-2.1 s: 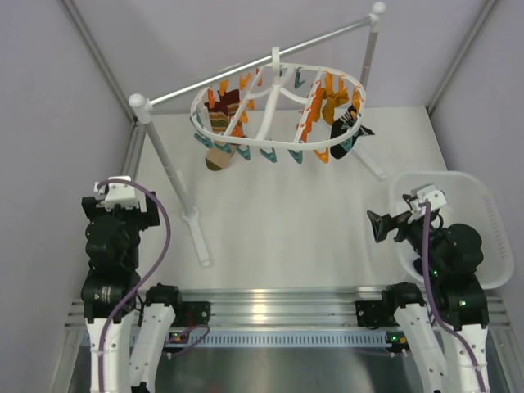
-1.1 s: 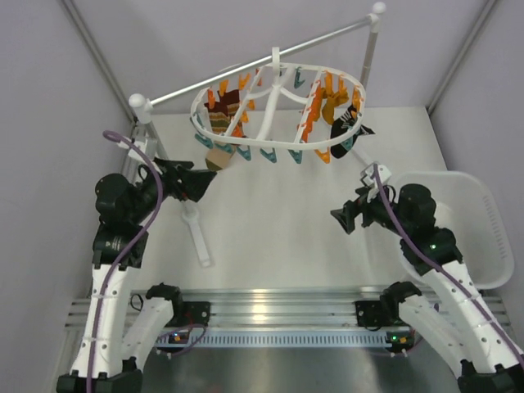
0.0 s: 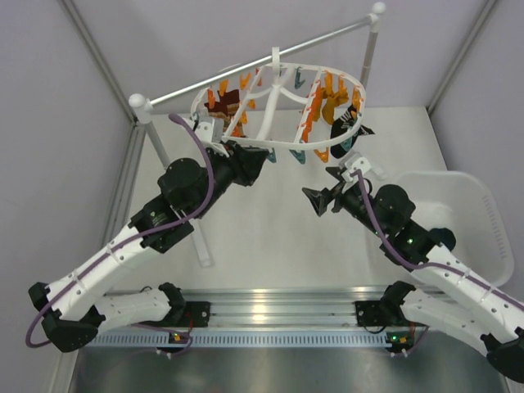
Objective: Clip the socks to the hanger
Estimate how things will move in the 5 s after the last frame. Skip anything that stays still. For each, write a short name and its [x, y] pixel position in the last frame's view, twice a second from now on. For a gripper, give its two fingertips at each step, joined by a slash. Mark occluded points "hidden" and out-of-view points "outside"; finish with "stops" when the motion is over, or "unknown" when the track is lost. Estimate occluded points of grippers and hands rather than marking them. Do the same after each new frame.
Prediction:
robot's left gripper: [260, 149]/[267, 151] [262, 150]/[270, 152] [258, 148]/[269, 150] [257, 148]/[267, 149] [257, 148]/[266, 149] [259, 151]/[269, 152] [264, 146]/[266, 147] [265, 148]/[265, 148] [265, 148]/[265, 148] [262, 154]/[267, 155] [260, 156]/[275, 161]
robot's right gripper: [304, 187]/[326, 168] [297, 186]/[319, 167] [288, 179]/[311, 160] [277, 172]/[301, 150] [270, 169]/[293, 147] [271, 168]/[291, 148] [271, 168]/[289, 149] [268, 170]/[282, 153] [266, 161]/[276, 149] [269, 159]/[271, 156] [269, 159]/[271, 156]

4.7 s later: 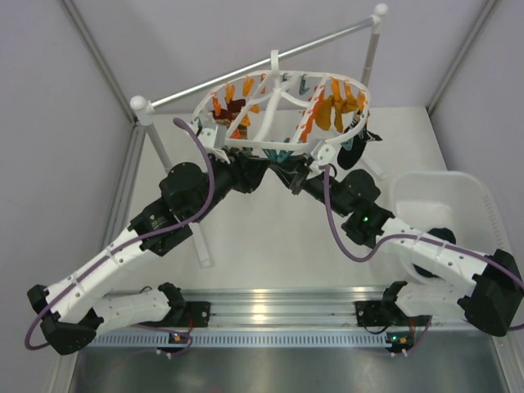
navy sock: [437, 242] [437, 242] [437, 242] [437, 242] [437, 242] [437, 242] [437, 242] [437, 242] [435, 240] [433, 231] [437, 217]
navy sock: [431, 268] [431, 268] [431, 268] [431, 268] [431, 268] [431, 268] [431, 268] [431, 268] [432, 263] [435, 248] [438, 235]
robot's left gripper: [259, 158]/[269, 160] [263, 156]/[279, 161] [265, 148]/[279, 151] [266, 146]/[280, 148] [271, 147]/[277, 147] [274, 148]/[275, 148] stops
robot's right gripper: [269, 159]/[271, 156] [269, 159]/[272, 156] [271, 158]/[273, 155] [272, 159]/[274, 156] [272, 161]/[274, 158] [278, 193]/[298, 168] [331, 200]/[356, 177] [417, 210]/[444, 191] [430, 261]/[447, 243] [436, 240]/[437, 239] [438, 220]/[443, 220]

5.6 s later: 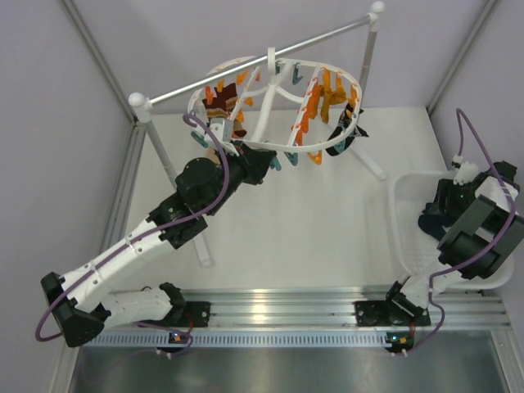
navy sock: [436, 214] [435, 212] [448, 190] [444, 203] [433, 221] [428, 225] [425, 227] [437, 216] [452, 204] [445, 220] [426, 246]
robot's right gripper: [430, 212]/[444, 213] [433, 211]/[434, 211] [448, 185]/[449, 185] [445, 194]/[445, 194] [424, 224]/[425, 224] [422, 233]/[432, 221] [430, 222]/[445, 216] [434, 226]/[434, 225] [460, 194]/[461, 193] [432, 222]/[432, 222] [429, 231]/[439, 227]

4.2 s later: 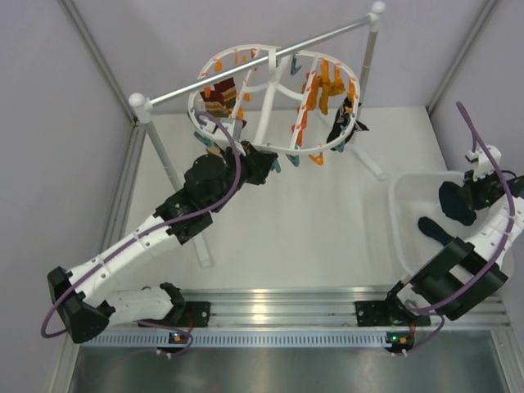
navy sock: [457, 203] [439, 229] [425, 248] [425, 248] [425, 247] [429, 236] [412, 208] [324, 210] [303, 195] [288, 194] [283, 191]
robot's right gripper: [459, 192]/[460, 191] [421, 236]/[425, 232] [442, 228]/[455, 226] [434, 236]/[455, 232] [432, 231]/[447, 228] [450, 221]/[451, 221] [413, 191]/[414, 191] [333, 196]/[333, 195] [306, 183]/[306, 182] [293, 177]/[294, 176] [290, 174]/[290, 173]

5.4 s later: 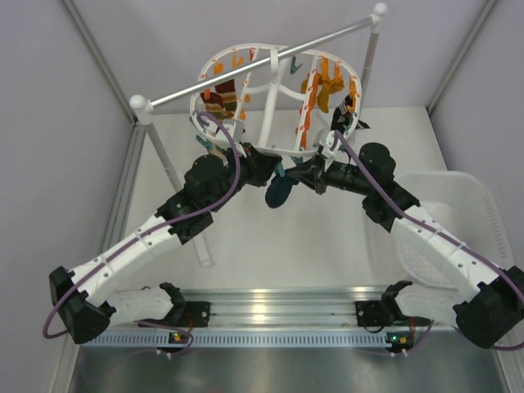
white round clip hanger: [276, 101] [277, 101] [276, 102] [275, 103] [275, 102] [276, 103] [276, 107] [275, 106] [276, 105] [274, 106] [268, 108]
navy sock: [280, 189] [279, 188] [274, 184] [271, 180] [281, 178] [294, 178] [282, 178] [275, 175] [281, 173] [274, 173] [269, 173]
robot's left gripper: [277, 157]/[279, 157] [277, 158]/[279, 158] [277, 158]/[279, 158] [269, 158]/[285, 161] [263, 156]/[279, 159] [256, 154]/[273, 156] [254, 154]/[270, 156] [253, 154]/[269, 156] [253, 155]/[269, 156] [252, 154]/[268, 156] [249, 152]/[265, 157]
robot's right gripper: [288, 172]/[288, 171] [287, 173]/[288, 172] [286, 168]/[287, 167] [286, 168]/[287, 167] [287, 175]/[292, 164] [315, 181]/[325, 165] [310, 174]/[319, 160] [298, 197]/[305, 183] [297, 174]/[306, 161] [298, 160]/[307, 148] [297, 159]/[300, 155]

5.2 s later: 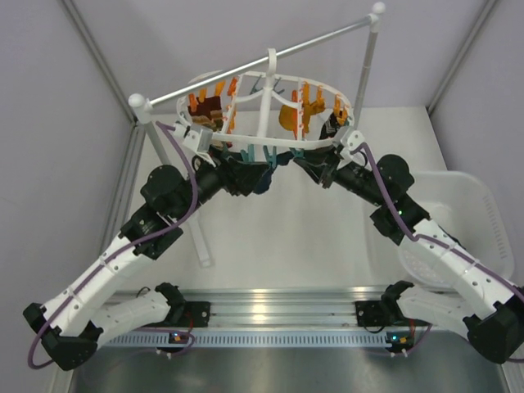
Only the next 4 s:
navy sock: [266, 173] [273, 175] [271, 178] [263, 179] hidden [253, 182] [248, 180] hidden hidden
robot's left gripper: [252, 155]/[268, 163] [269, 164]/[283, 170] [248, 173]/[262, 180] [262, 182]/[273, 194] [267, 164]/[282, 167] [267, 162]/[280, 163] [267, 160]/[281, 163] stops
robot's right gripper: [295, 157]/[298, 153] [292, 157]/[296, 153] [291, 163]/[294, 159] [288, 174]/[291, 170] [279, 177]/[282, 173] [276, 175]/[279, 171] [276, 175]/[279, 171] [276, 174]/[279, 170] [277, 171]/[281, 167]

